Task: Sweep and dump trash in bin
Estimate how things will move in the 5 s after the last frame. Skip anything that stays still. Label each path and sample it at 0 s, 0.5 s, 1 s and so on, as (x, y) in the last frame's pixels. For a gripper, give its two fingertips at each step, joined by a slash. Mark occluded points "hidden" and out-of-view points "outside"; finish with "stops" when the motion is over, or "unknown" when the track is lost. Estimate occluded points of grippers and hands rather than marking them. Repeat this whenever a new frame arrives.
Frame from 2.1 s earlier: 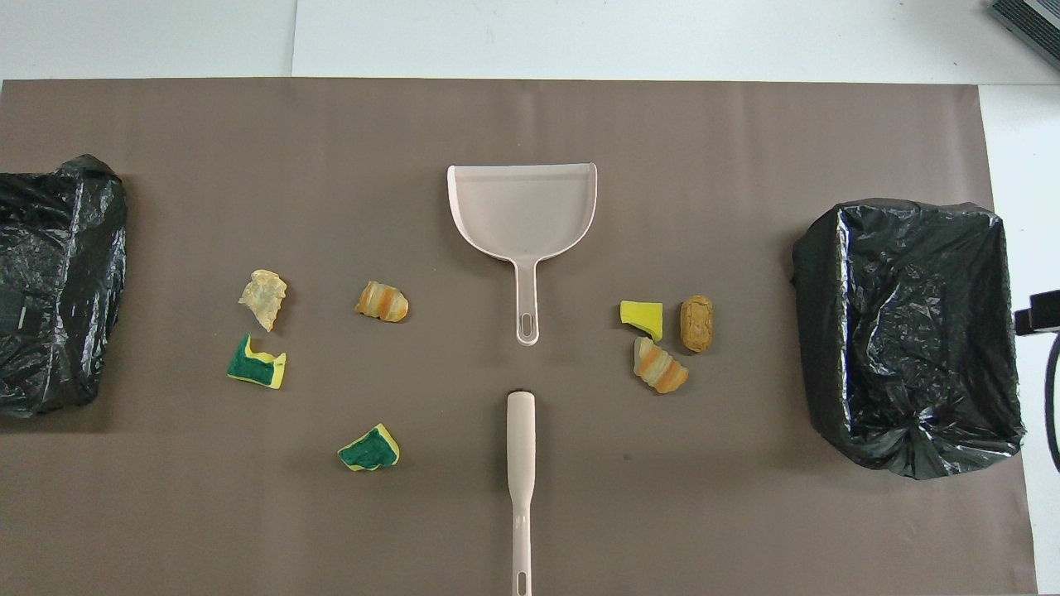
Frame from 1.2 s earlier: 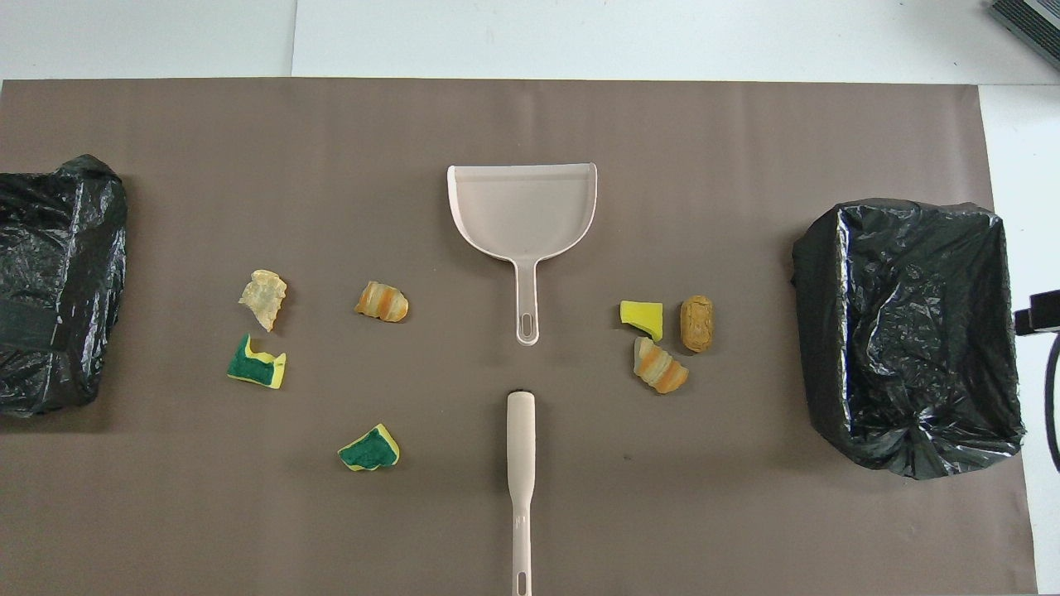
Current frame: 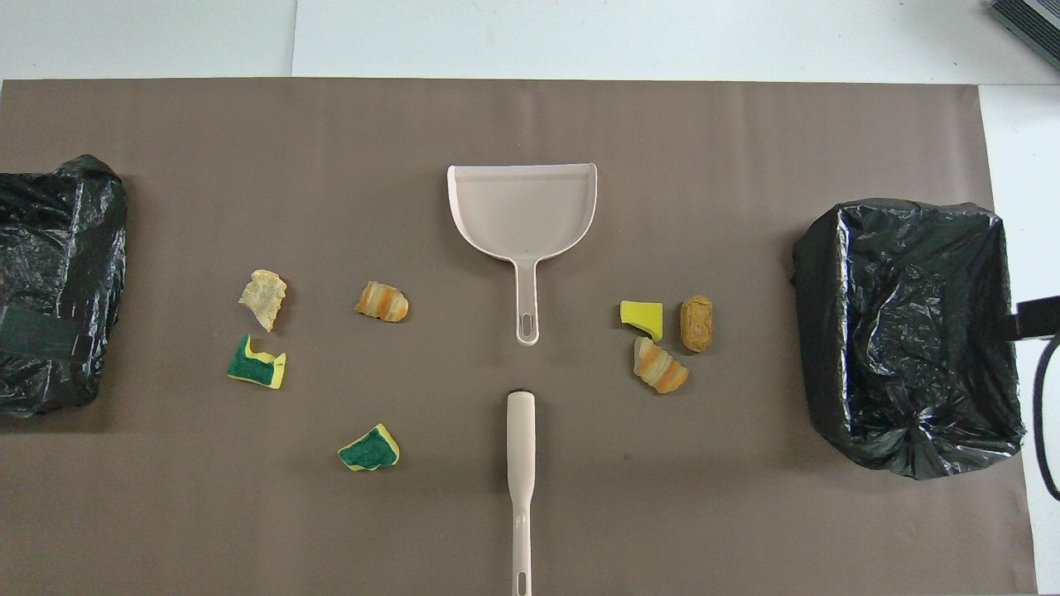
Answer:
beige hand brush: (522, 493) (522, 493) (522, 493) (522, 493) (522, 493) (513, 497) (458, 471) (338, 415) (274, 377) (186, 312) (190, 325)
robot's left gripper: (78, 347)/outside (245, 392)/(146, 385) (448, 439)/(368, 437) (552, 520)/(486, 516) (545, 525)/(494, 522) (517, 526)/(500, 525) (431, 493)/(413, 496) (291, 405)/(271, 408) (205, 338)/(186, 335) (174, 346)/(159, 336) (197, 410)/(185, 399)
robot's right gripper: outside/(1012, 327) (1007, 312)/(911, 303) (836, 253)/(755, 240) (808, 251)/(729, 236) (651, 262)/(583, 248) (583, 288)/(521, 279) (565, 291)/(502, 282) (555, 296)/(500, 291) (538, 301)/(517, 300) (544, 297)/(522, 295) (584, 308)/(560, 311)

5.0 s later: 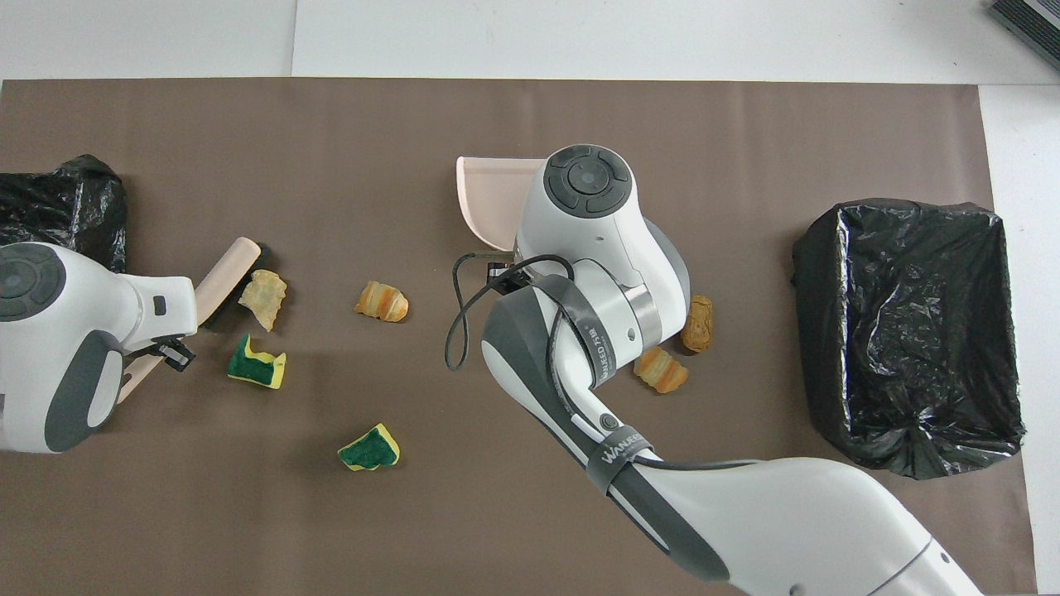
beige dustpan: (533, 220) (510, 258) (505, 277) (515, 320) (533, 361) (535, 366) (526, 368) (517, 371) stops
beige hand brush: (187, 321) (265, 427) (277, 402) (272, 331) (302, 281) (309, 282) (304, 350) (277, 432) (227, 489) (239, 534) (337, 528)
green and yellow notched sponge piece: (257, 364) (310, 444) (320, 442) (320, 442) (320, 442) (320, 442) (320, 447) (320, 452) (320, 452) (321, 450) (332, 437)
pale bread chunk: (263, 298) (358, 396) (354, 399) (354, 399) (354, 399) (354, 399) (357, 410) (359, 421) stops
small striped croissant piece: (383, 301) (383, 301) (383, 301) (383, 301) (383, 301) (383, 301) (394, 353) (404, 402) stops
robot's left gripper: (195, 407)/(182, 396) (259, 464)/(245, 453) (249, 387)/(234, 377) (281, 303)/(268, 292) (290, 292)/(281, 278) (298, 333)/(293, 318) (288, 413)/(285, 396) (244, 458)/(231, 444) (222, 535)/(200, 535) (278, 573)/(258, 582) (367, 546)/(352, 559)
robot's right gripper: (585, 306)/(560, 309) (577, 341)/(554, 350) (617, 351)/(604, 370) (627, 369)/(620, 391) (640, 390)/(632, 411) (639, 397)/(631, 419) (621, 389)/(614, 410) stops

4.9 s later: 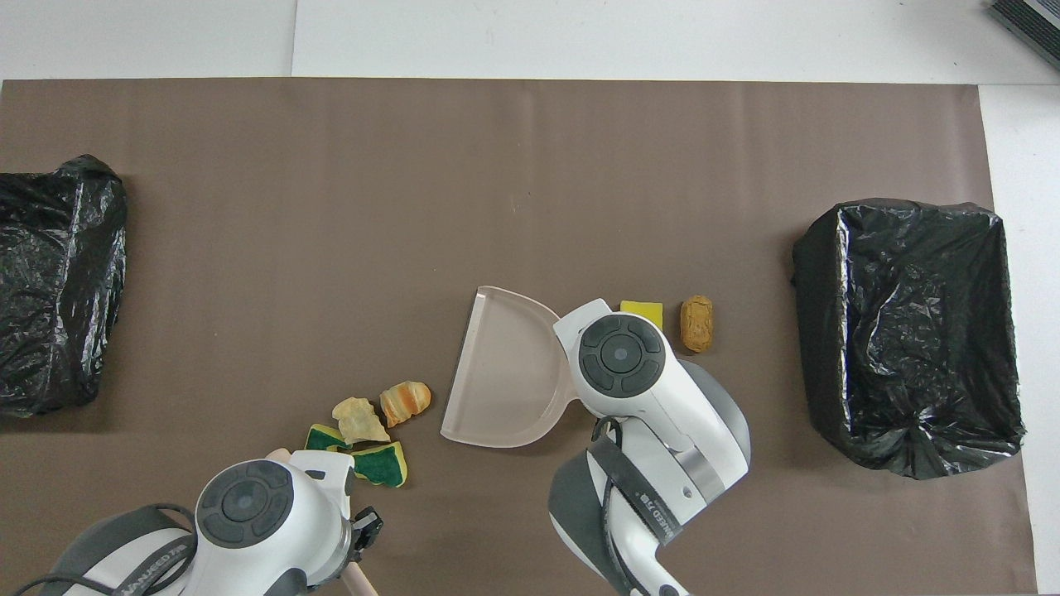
beige dustpan: (517, 371) (517, 371) (517, 371) (517, 371) (517, 371) (517, 371) (517, 371) (518, 370) (550, 350) (708, 261) (875, 253)
beige hand brush: (328, 538) (378, 480) (411, 436) (480, 451) (473, 465) (446, 490) (434, 523) (452, 565) (463, 567) (475, 554) (472, 553)
green and yellow notched sponge piece: (326, 444) (360, 406) (400, 352) (492, 341) (504, 347) (502, 349) (502, 349) (503, 349) (532, 329) (683, 236) (845, 228)
green and yellow sponge piece: (379, 465) (398, 450) (427, 404) (511, 402) (518, 404) (512, 408) (512, 409) (513, 408) (541, 389) (688, 307) (852, 303)
pale bread chunk: (359, 421) (391, 391) (430, 350) (517, 333) (529, 333) (527, 334) (527, 334) (528, 334) (561, 313) (725, 226) (892, 218)
small striped croissant piece: (404, 402) (431, 382) (469, 362) (528, 384) (537, 389) (535, 391) (535, 391) (536, 390) (567, 373) (720, 293) (886, 288)
robot's left gripper: (356, 553)/(340, 566) (412, 489)/(399, 502) (449, 442)/(434, 449) (500, 476)/(482, 476) (471, 495)/(452, 494) (440, 524)/(421, 523) (448, 576)/(429, 577) outside outside (484, 585)/(465, 587) (485, 513)/(416, 521)
robot's right gripper: (615, 385)/(610, 406) (615, 385)/(610, 406) (616, 385)/(610, 406) (616, 385)/(611, 406) (616, 385)/(611, 406) (616, 385)/(611, 406) (616, 385)/(611, 406) (617, 385)/(612, 406) (675, 351)/(667, 372) (846, 298)/(835, 321) (1049, 303)/(1040, 327)

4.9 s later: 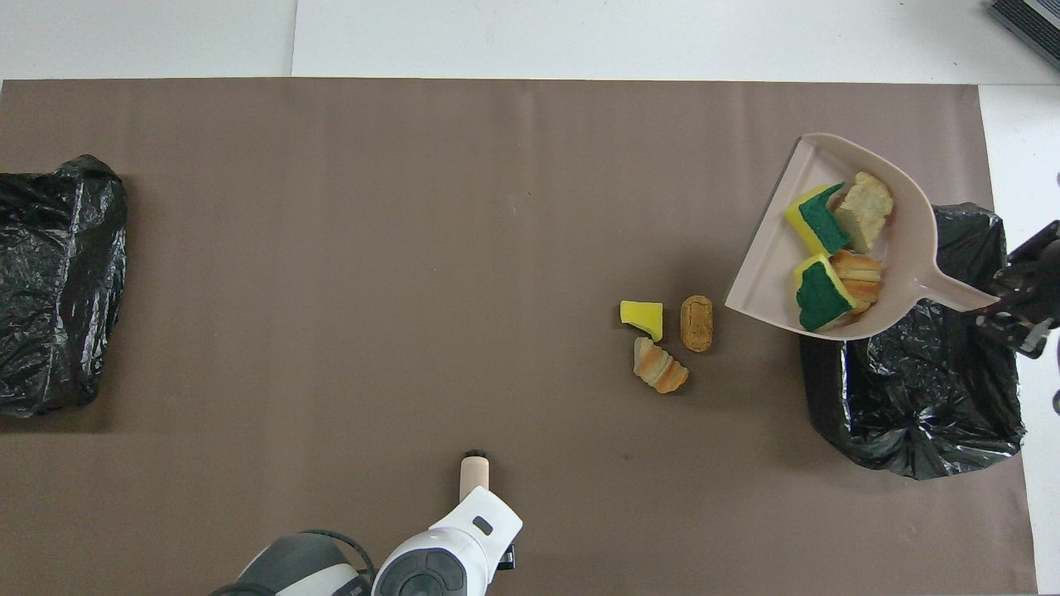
beige dustpan: (848, 243) (1001, 300) (1050, 328) (1057, 340) (1057, 344) (1055, 346) (1051, 347) (1054, 346) (981, 272) (823, 207) (708, 193)
green and yellow notched sponge piece: (817, 219) (981, 273) (1010, 306) (975, 320) (935, 316) (919, 315) (918, 315) (919, 316) (919, 316) hidden hidden
green and yellow sponge piece: (821, 293) (992, 348) (1029, 378) (944, 380) (945, 358) (946, 349) (946, 349) (947, 350) (947, 351) hidden (947, 351)
pale bread chunk: (863, 209) (1029, 262) (1046, 287) (1025, 301) (1020, 307) (995, 314) (935, 322) (884, 327) (866, 329) hidden hidden
small striped croissant piece: (856, 278) (1027, 331) (1053, 346) (1015, 363) (934, 364) (901, 364) (901, 364) (901, 364) (901, 364) hidden hidden
robot's left gripper: (490, 532)/(429, 540) (383, 418)/(303, 418) (236, 380)/(137, 372) (175, 348)/(72, 339) (133, 328)/(29, 319) (119, 322)/(16, 312) (95, 325)/outside stops
robot's right gripper: (1022, 297)/(1012, 322) outside outside outside outside outside outside outside outside (876, 306)/(847, 317) (663, 293)/(639, 296)

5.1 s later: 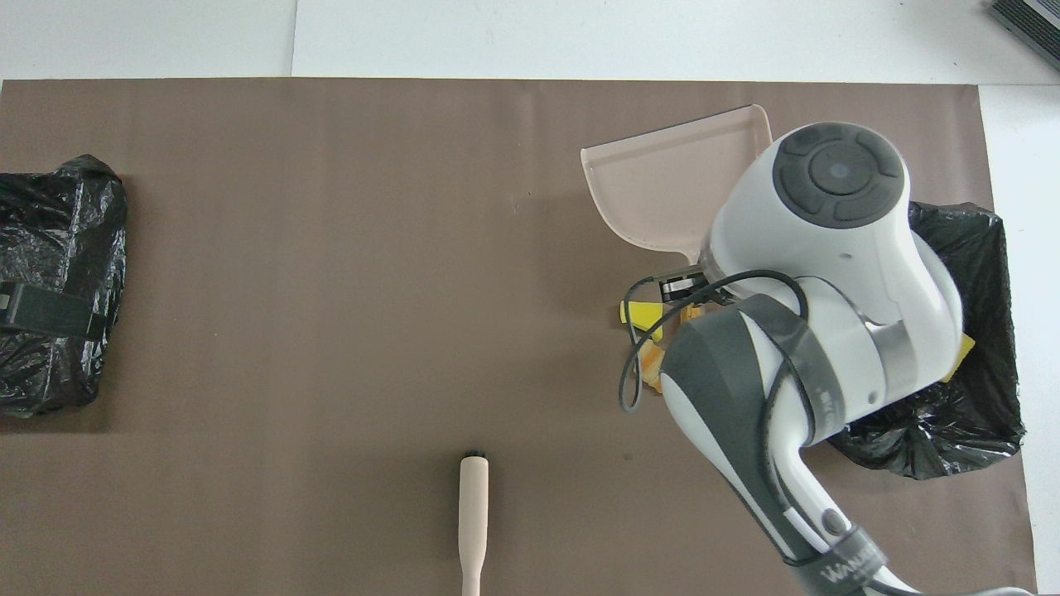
beige dustpan: (684, 190) (526, 215) (459, 237) (454, 248) stops
beige hand brush: (472, 553) (472, 553) (472, 553) (472, 553) (472, 553) (472, 553) (472, 553) (472, 553) (472, 553) (488, 552) (520, 549)
robot's left gripper: (92, 326)/outside (92, 326)/outside (92, 326)/outside (92, 326)/outside (92, 326)/outside (109, 325)/(4, 315) (306, 288)/(218, 273) (446, 272)/(376, 269) (471, 301)/(410, 299) (466, 308)/(425, 306) (445, 307)/(425, 306)
robot's right gripper: (623, 295)/(599, 296) (479, 320)/(456, 317) (456, 334)/(435, 332) (485, 334)/(428, 330) (564, 375)/(486, 366) (543, 552)/(465, 549) outside outside outside outside outside

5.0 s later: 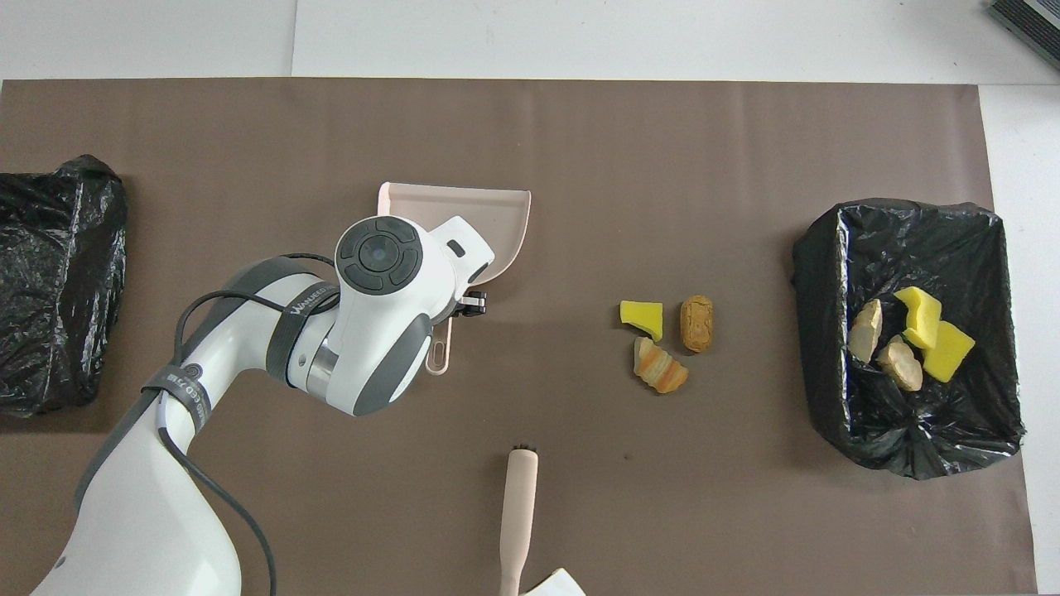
beige dustpan: (450, 247) (422, 265) (428, 280) (460, 300) (472, 322) (480, 344) (477, 344) (474, 342) (470, 334) (467, 335) (459, 338)
beige hand brush: (513, 551) (684, 480) (763, 387) (739, 394) (688, 408) (620, 422) (586, 420) (555, 417) (618, 354) (563, 383) (538, 401)
yellow sponge piece: (643, 316) (643, 316) (643, 316) (643, 316) (609, 316) (551, 314) (545, 304) (538, 295) (526, 297) (500, 309) (470, 320)
brown oval bread roll: (697, 323) (697, 323) (697, 323) (689, 326) (644, 335) (579, 346) (546, 344) (513, 342) (503, 336) (483, 343) (439, 353)
long striped croissant piece: (659, 366) (659, 366) (659, 366) (659, 366) (628, 375) (576, 391) (537, 392) (498, 394) (493, 384) (490, 385) (479, 389)
robot's left gripper: (447, 307)/(427, 306) (371, 323)/(354, 310) (360, 321)/(350, 303) (394, 339)/(387, 319) (407, 368)/(402, 347) (404, 373)/(399, 353) (403, 371)/(398, 351) (403, 370)/(399, 350) (397, 368)/(391, 349) (396, 371)/(389, 352) (365, 359)/(363, 339)
robot's right gripper: outside (714, 547)/(693, 547) (789, 439)/(770, 443) (747, 449)/(728, 452) (700, 467)/(681, 467) (632, 476)/(615, 478) (554, 493)/(537, 495) (586, 477)/(567, 481) (650, 394)/(633, 402) (585, 439)/(569, 447) (580, 453)/(562, 459)

